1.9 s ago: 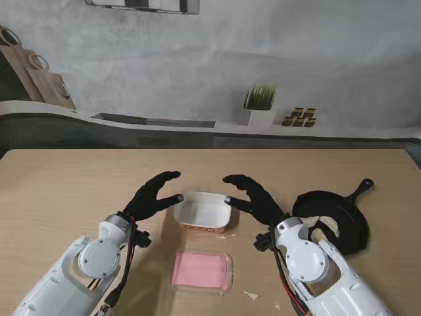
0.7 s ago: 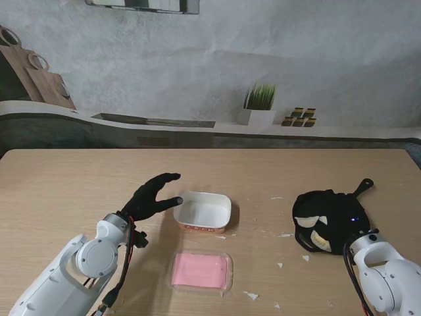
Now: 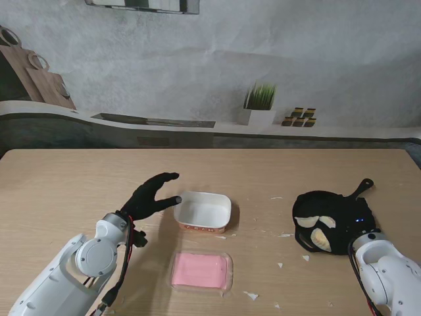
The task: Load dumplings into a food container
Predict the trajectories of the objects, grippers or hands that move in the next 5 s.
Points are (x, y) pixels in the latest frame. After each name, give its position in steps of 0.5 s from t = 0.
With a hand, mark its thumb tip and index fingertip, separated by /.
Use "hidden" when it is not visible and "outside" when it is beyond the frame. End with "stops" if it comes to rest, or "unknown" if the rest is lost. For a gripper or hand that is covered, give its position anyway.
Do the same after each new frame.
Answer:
pale dumpling: (330, 225) (330, 225) (329, 224) (328, 217) (299, 199) (230, 194) (195, 205) (190, 207) stops
left robot hand: (180, 199)/(178, 175) (180, 199)/(178, 175) (180, 199)/(178, 175) (179, 198)/(177, 175) (177, 197)/(175, 173) (171, 195)/(168, 171) (169, 193)/(164, 169) (168, 191)/(163, 167) (167, 190)/(163, 166) (168, 191)/(164, 168) (171, 191)/(167, 168)
right robot hand: (325, 232)/(323, 211) (325, 231)/(323, 215) (322, 227)/(322, 215) (321, 223)/(322, 208) (299, 206)/(291, 193) (234, 202)/(221, 191) (199, 213)/(186, 202) (194, 215)/(182, 205) (194, 215)/(182, 198) (247, 208)/(236, 184) (303, 223)/(291, 204)

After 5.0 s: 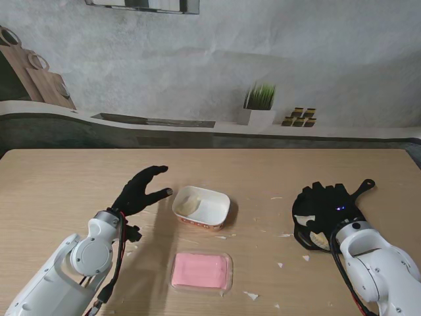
browned dumpling: (320, 239) (319, 239) (317, 236) (320, 234) (320, 233) (320, 222) (311, 205) (264, 190) (217, 190) (206, 202) (206, 213)
right robot hand: (309, 225)/(297, 207) (316, 237)/(312, 216) (315, 245)/(318, 225) (317, 244)/(320, 224) (318, 243)/(321, 224) (318, 234)/(322, 212) (315, 217)/(311, 195) (271, 203)/(263, 180) (225, 201)/(215, 179) (214, 211)/(202, 189) (211, 214)/(201, 196)

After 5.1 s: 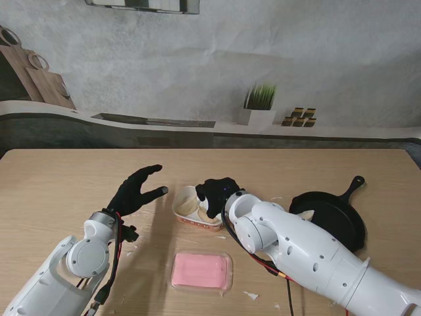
pale dumpling: (303, 218) hidden (303, 218) (303, 218) (303, 219) (304, 223) (306, 226) (307, 222) (309, 216) (304, 210) (268, 205)
right robot hand: (210, 215)/(201, 197) (234, 206)/(221, 185) (283, 215)/(271, 191) (303, 230)/(294, 207) (304, 232)/(295, 214) (303, 234)/(295, 219) (305, 236)/(297, 223) (306, 232)/(298, 219) (308, 227)/(299, 213) (304, 221)/(295, 207) (270, 214)/(259, 201)

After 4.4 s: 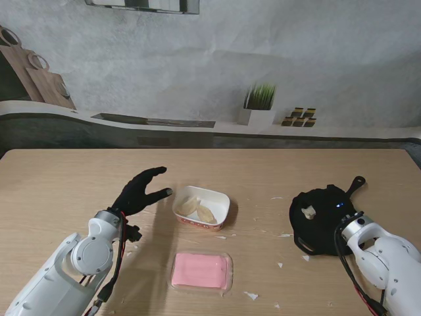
pale dumpling: (310, 211) (274, 206) (238, 201) (217, 203) (216, 211) stops
left robot hand: (171, 192)/(166, 169) (169, 191)/(163, 168) (166, 190)/(161, 167) (165, 190)/(160, 167) (162, 197)/(155, 178) (157, 218)/(147, 208) (165, 245)/(150, 239) (172, 248)/(157, 244) (171, 253)/(154, 259) (172, 258)/(156, 266) (176, 257)/(162, 266)
right robot hand: (309, 223)/(301, 208) (276, 215)/(265, 202) (242, 208)/(229, 197) (224, 204)/(209, 192) (228, 209)/(215, 192) (235, 227)/(231, 204) (233, 258)/(237, 235) (224, 265)/(233, 245) (221, 267)/(232, 247) (220, 268)/(232, 249) (216, 267)/(227, 251)

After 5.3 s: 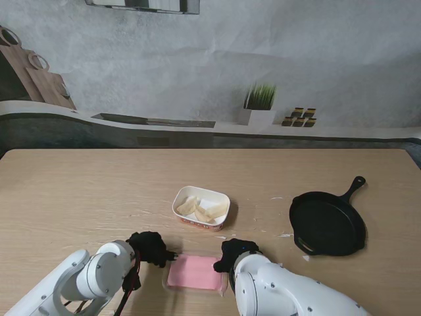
pink lid with clear rim: (195, 273) (191, 271) (187, 268) (189, 266) (191, 265) (194, 264) (195, 264) (195, 263) (193, 264) (191, 264) (189, 260)
left robot hand: (176, 256)/(162, 265) (174, 261)/(161, 266) (172, 265)/(160, 267) (172, 264)/(160, 266) stops
right robot hand: (215, 267)/(225, 251) (217, 270)/(225, 251) (220, 273)/(225, 252) (216, 270)/(223, 251) (212, 268)/(220, 249) (207, 262)/(216, 245) (212, 264)/(219, 233) (212, 259)/(222, 236) (211, 255)/(222, 239) (208, 252)/(222, 241) (205, 251)/(218, 235)

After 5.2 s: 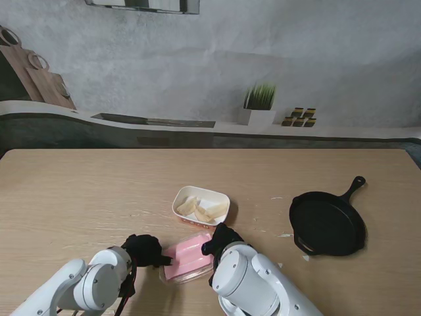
pink lid with clear rim: (189, 257) (189, 255) (192, 252) (203, 242) (197, 226) (194, 228) (190, 226) (177, 214) (182, 199) (196, 196) (199, 200)
left robot hand: (172, 261)/(157, 266) (172, 261)/(159, 265) (169, 258)/(157, 257) (166, 237)/(153, 220) (180, 226)/(166, 216) (176, 221)/(166, 218) (170, 213)/(162, 215) (163, 195)/(154, 202) (165, 180)/(158, 190) (180, 176)/(172, 187) (186, 179)/(178, 189)
right robot hand: (204, 250)/(217, 232) (201, 255)/(214, 232) (204, 252)/(215, 233) (215, 243)/(224, 222) (209, 230)/(222, 210) (208, 233)/(220, 212) (211, 236)/(223, 220) (219, 230)/(231, 215) (225, 225)/(237, 211) (230, 220)/(241, 207) (236, 217)/(245, 203)

